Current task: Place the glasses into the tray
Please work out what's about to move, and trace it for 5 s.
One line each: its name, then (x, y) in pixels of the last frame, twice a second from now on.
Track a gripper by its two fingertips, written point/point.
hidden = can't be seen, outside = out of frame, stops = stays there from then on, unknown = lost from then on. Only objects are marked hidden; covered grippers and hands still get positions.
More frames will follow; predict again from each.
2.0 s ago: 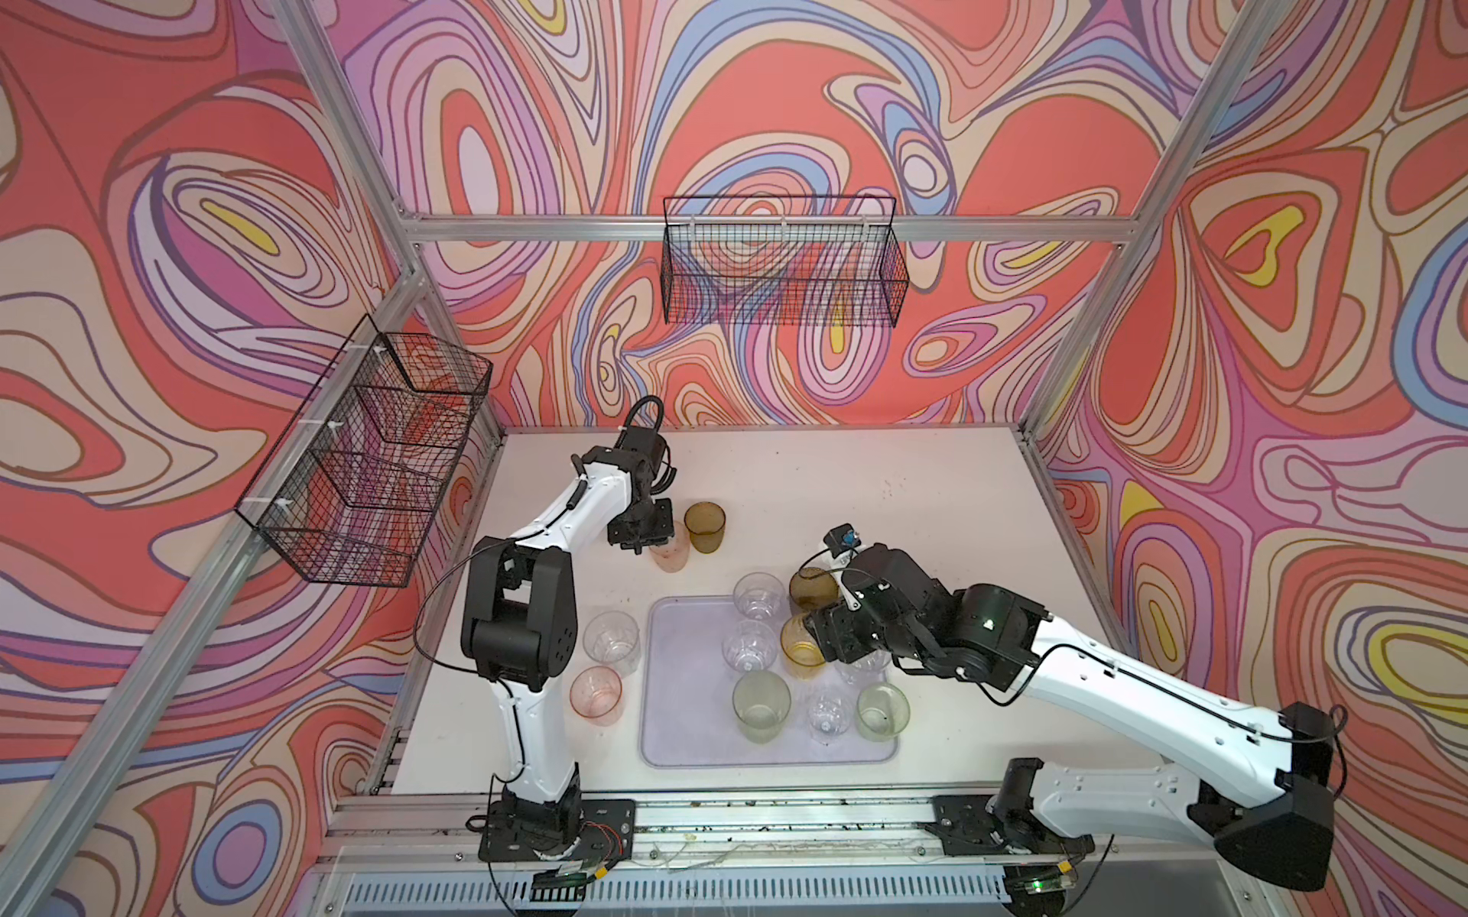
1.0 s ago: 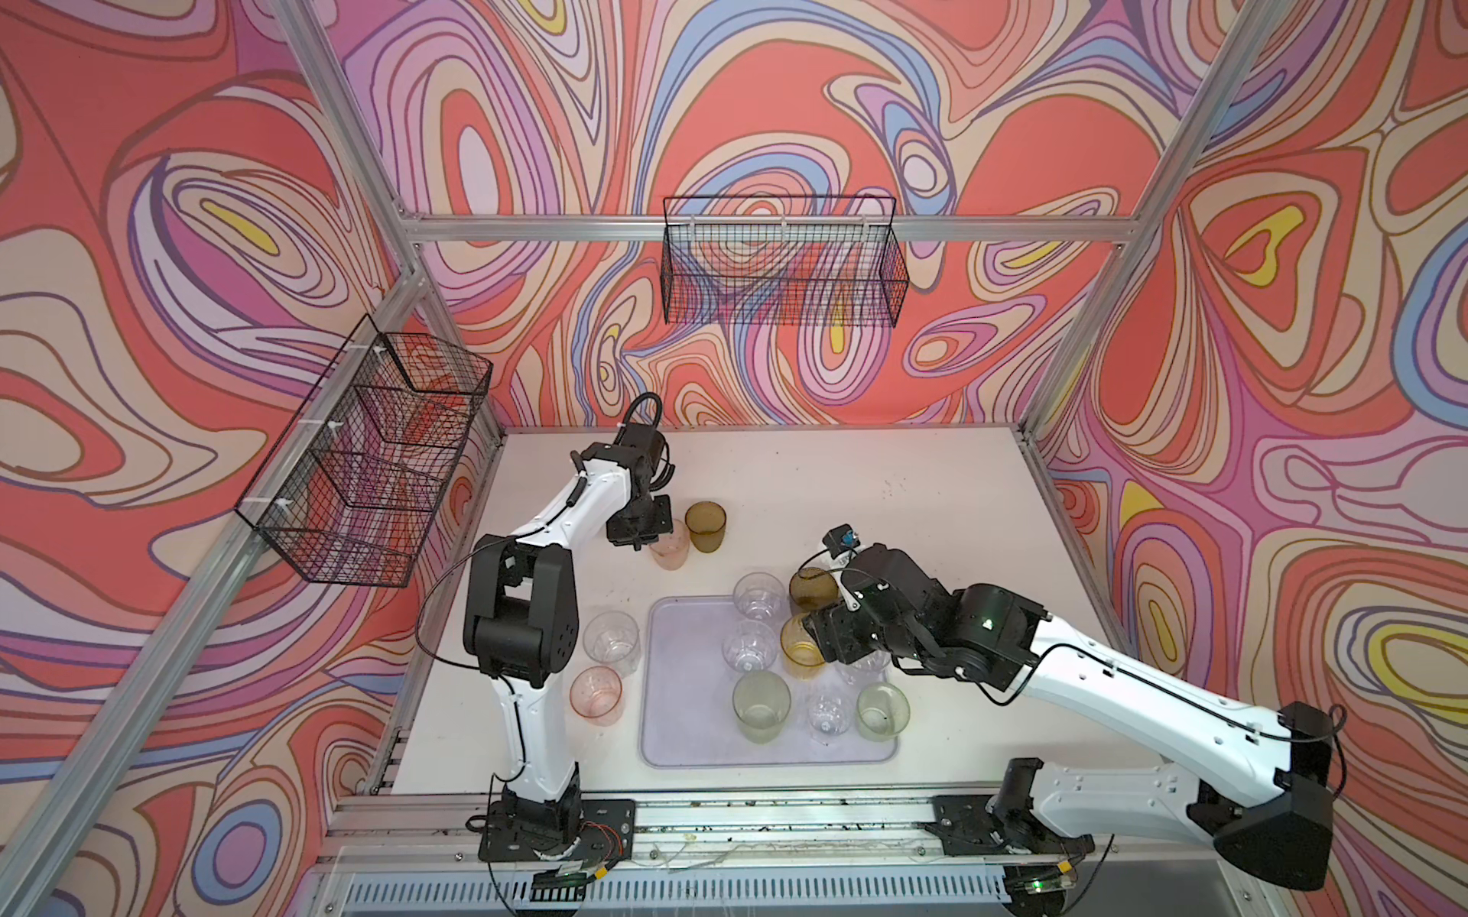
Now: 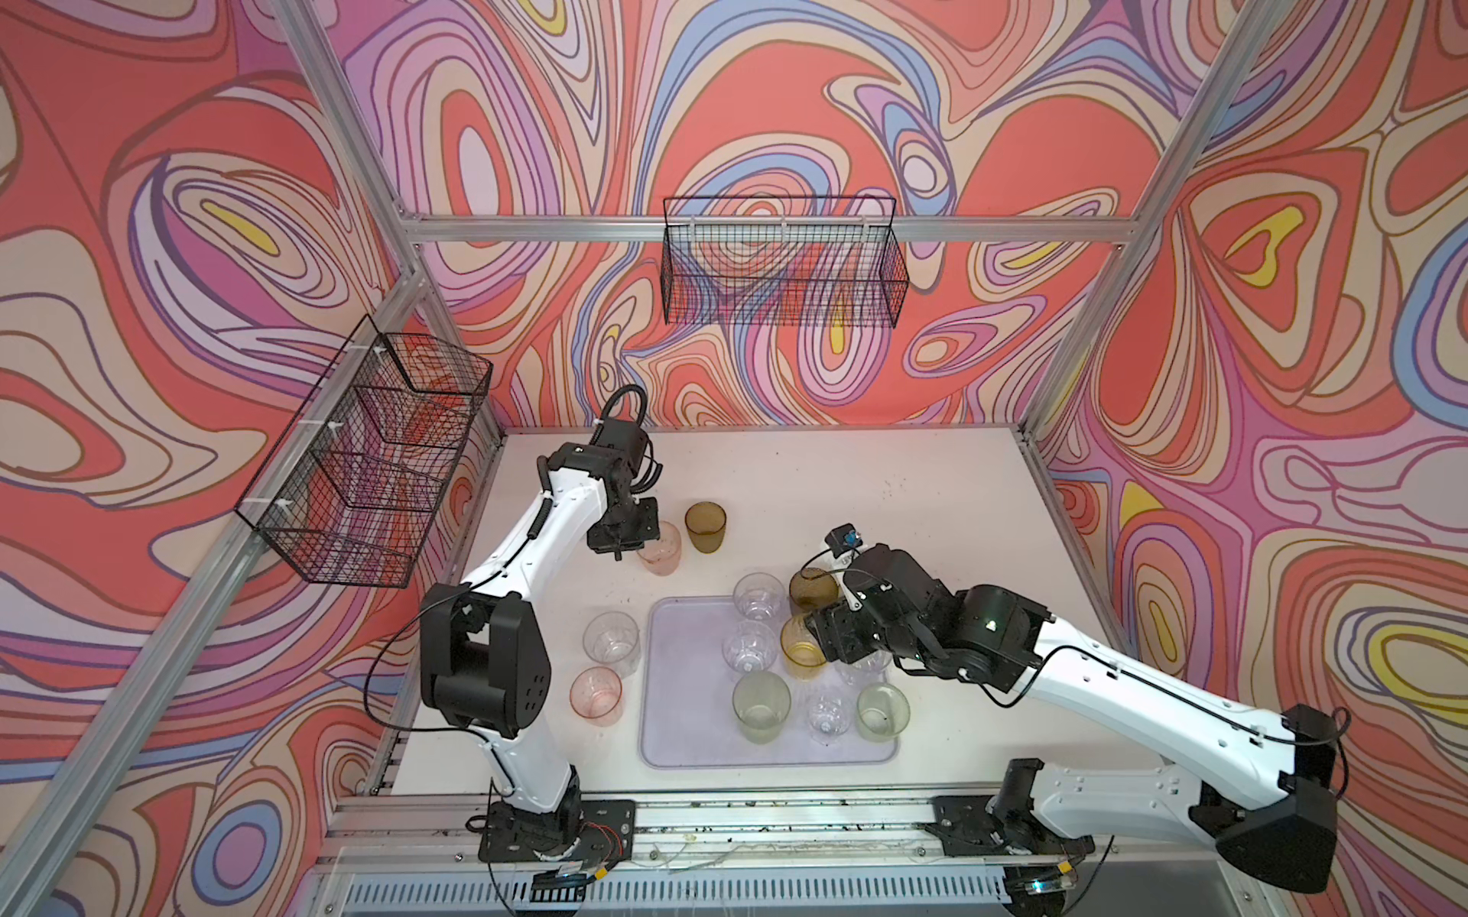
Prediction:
pink glass: (658, 548) (670, 572) (683, 589) (695, 597) (702, 605) stops
robot's left gripper: (637, 546)/(639, 545) (642, 568)/(645, 567) (661, 586)/(664, 586) (674, 593)/(676, 593) (681, 601)/(684, 601) (686, 600)/(688, 600) (686, 599)/(692, 599) (685, 581)/(697, 582) (683, 548)/(700, 549) (671, 532)/(691, 533) (678, 525)/(696, 525)

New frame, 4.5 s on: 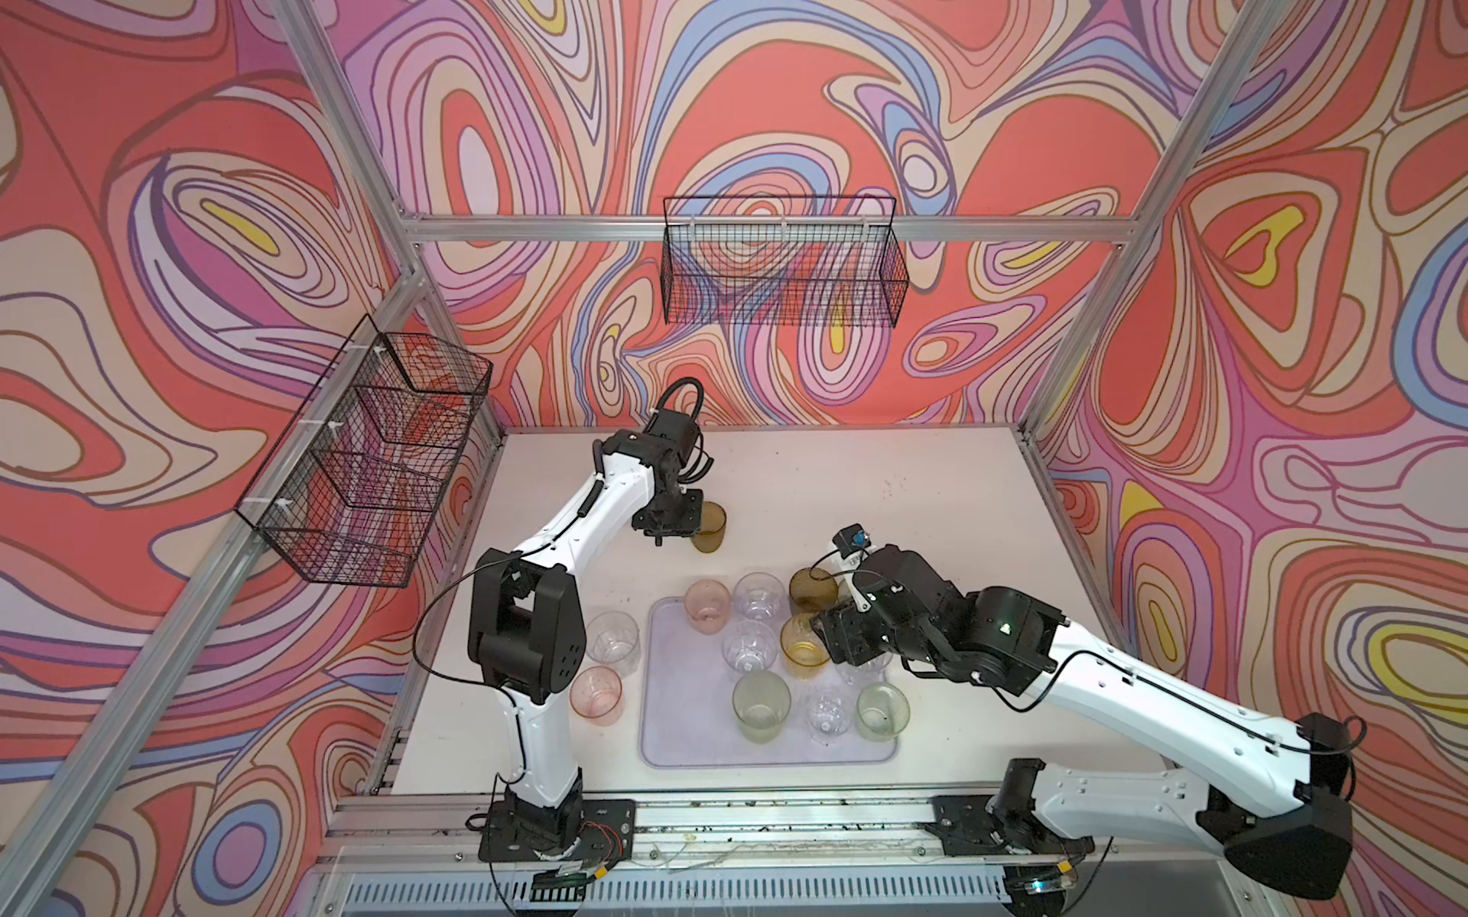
amber glass: (704, 525) (704, 525) (704, 525) (704, 525) (704, 525) (704, 525) (702, 518) (700, 511) (693, 509) (687, 520) (675, 537)
robot's left gripper: (671, 532)/(691, 533) (678, 525)/(696, 525) (682, 520)/(695, 520) (682, 521)/(692, 520) (683, 521)/(690, 520) (685, 521)/(688, 521) (682, 515)/(685, 515) (679, 507)/(681, 507) (671, 505)/(674, 505) (665, 517)/(668, 517) (652, 534)/(655, 534)

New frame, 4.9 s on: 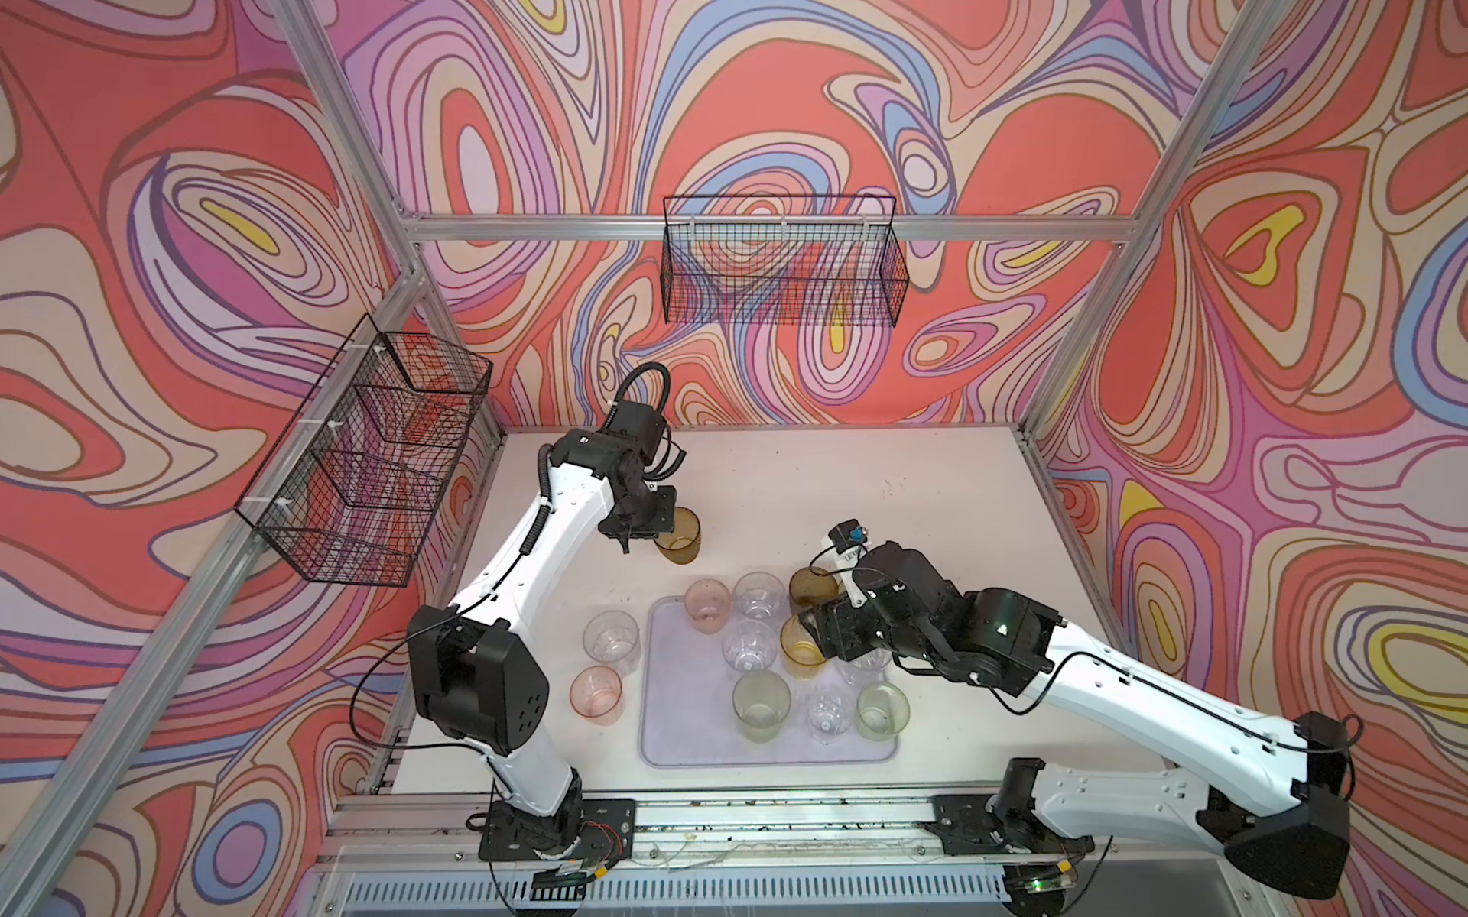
amber glass: (677, 534) (665, 553) (656, 569) (658, 601) (667, 622) (678, 635) (682, 642) (688, 649) (692, 654) stops
robot's left gripper: (654, 532)/(657, 531) (639, 546)/(642, 546) (629, 567)/(632, 567) (630, 597)/(634, 597) (642, 624)/(645, 624) (653, 633)/(656, 633) (656, 641)/(659, 641) (663, 644)/(666, 644) (670, 648)/(673, 648) stops

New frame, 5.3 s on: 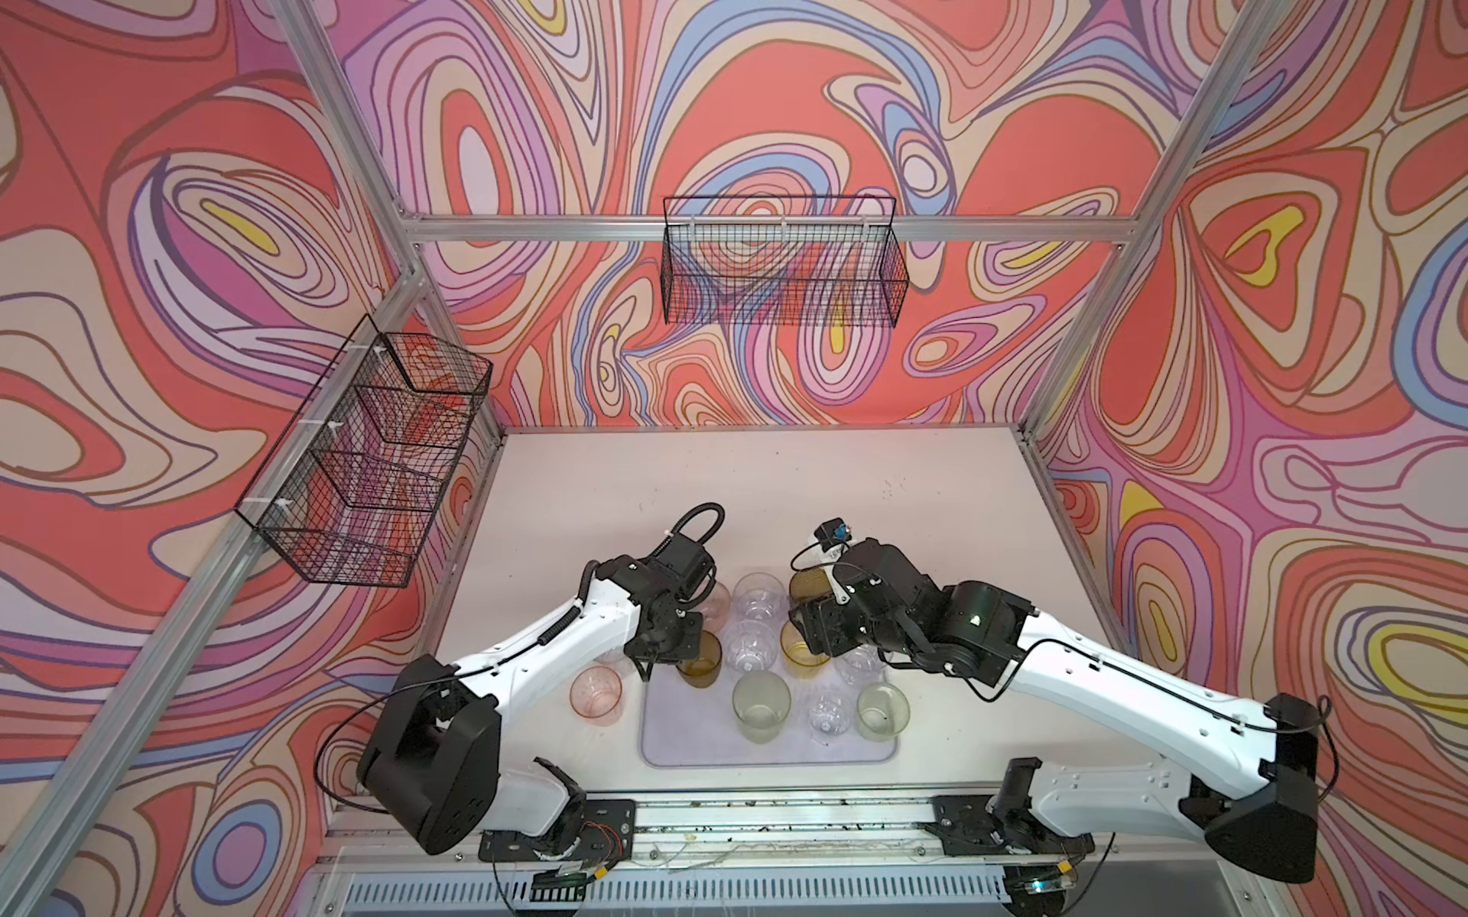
robot's left gripper: (675, 654)/(678, 654) (670, 655)/(682, 656) (675, 629)/(692, 630) (662, 608)/(684, 609) (624, 599)/(646, 599) (591, 621)/(614, 618) (577, 634)/(599, 627) stops

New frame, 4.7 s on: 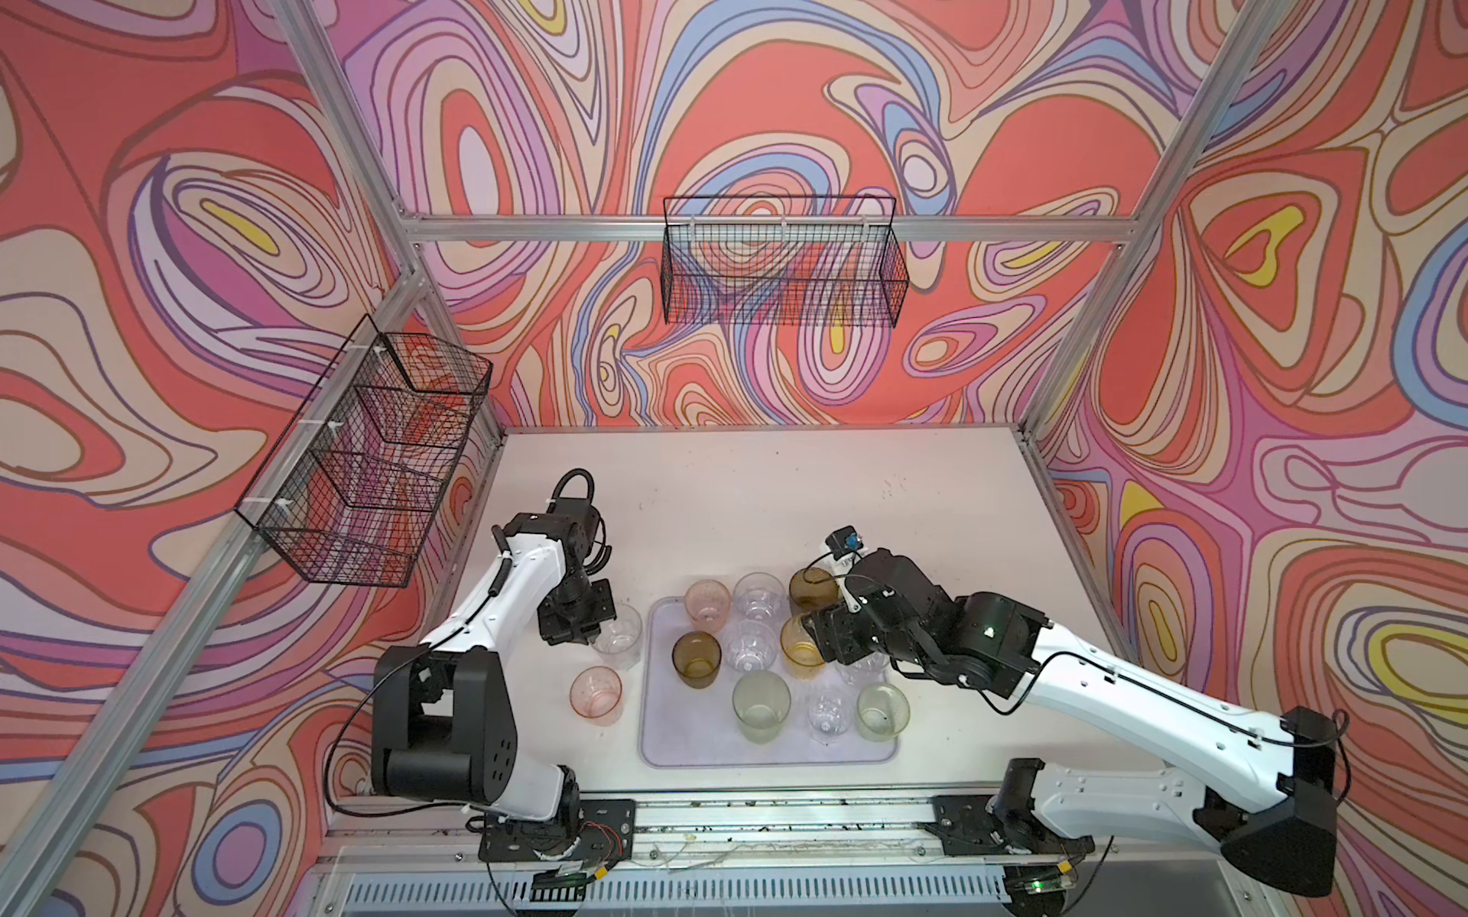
clear glass: (615, 635) (612, 621) (610, 615) (618, 626) (630, 641) (646, 661) (657, 677) (667, 690) (678, 702) (687, 712) (693, 716)
robot's left gripper: (589, 641)/(592, 640) (586, 628)/(589, 627) (582, 621)/(585, 620) (587, 631)/(590, 631) (601, 641)/(604, 641) (613, 658)/(616, 657) (622, 681)/(626, 681) (637, 699)/(641, 699) (649, 708)/(653, 708) (660, 712)/(663, 712) (667, 716)/(670, 716)

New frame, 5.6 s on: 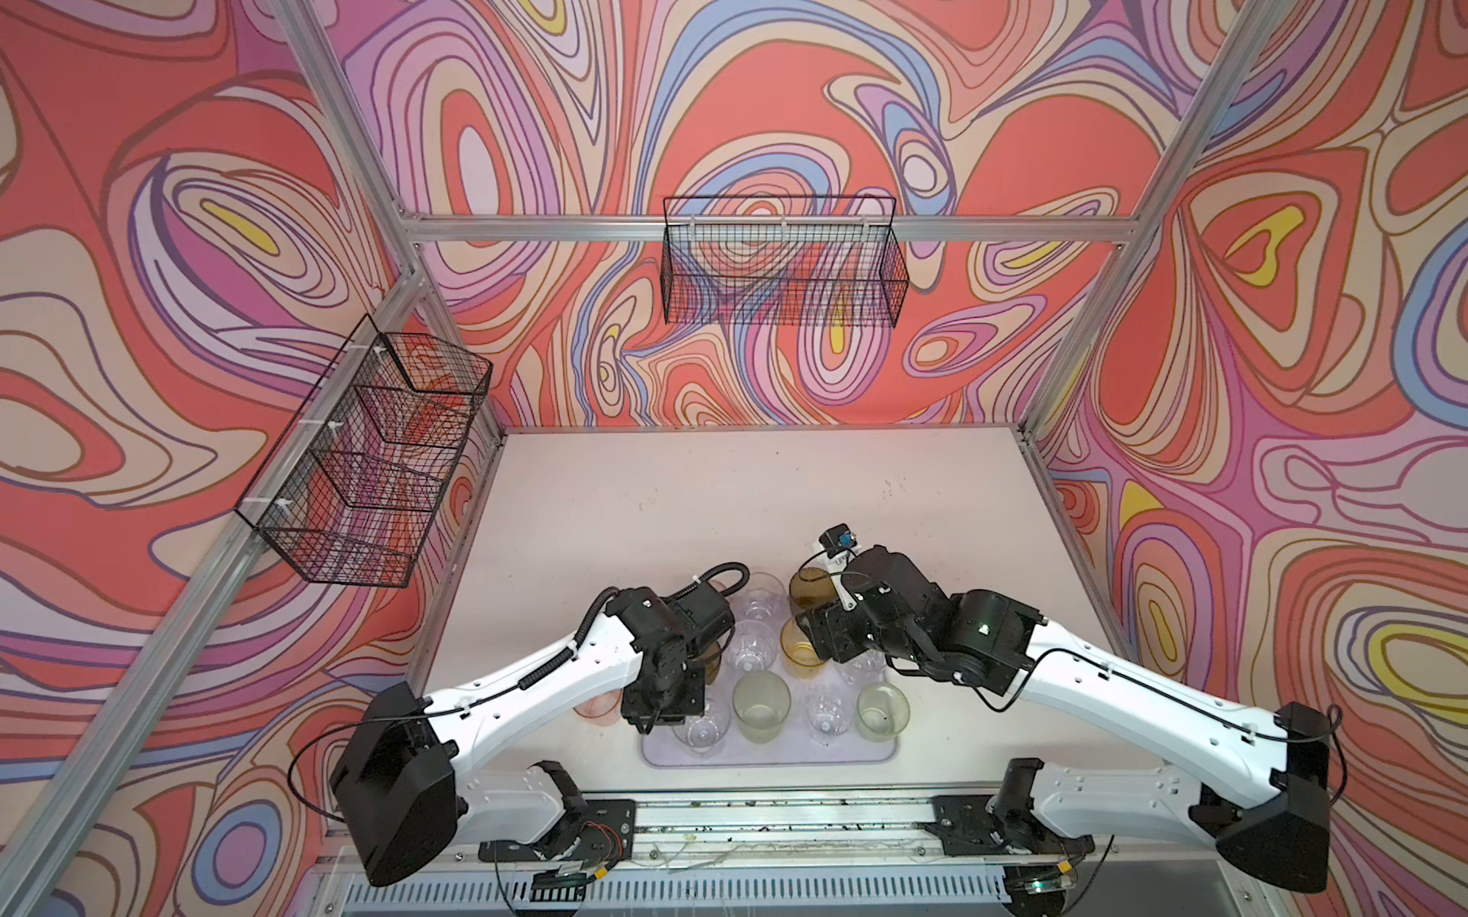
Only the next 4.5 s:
robot's left gripper: (671, 720)/(675, 720) (667, 721)/(679, 721) (665, 702)/(690, 702) (646, 683)/(672, 682) (610, 672)/(637, 668) (582, 694)/(608, 684) (572, 716)/(595, 702) stops

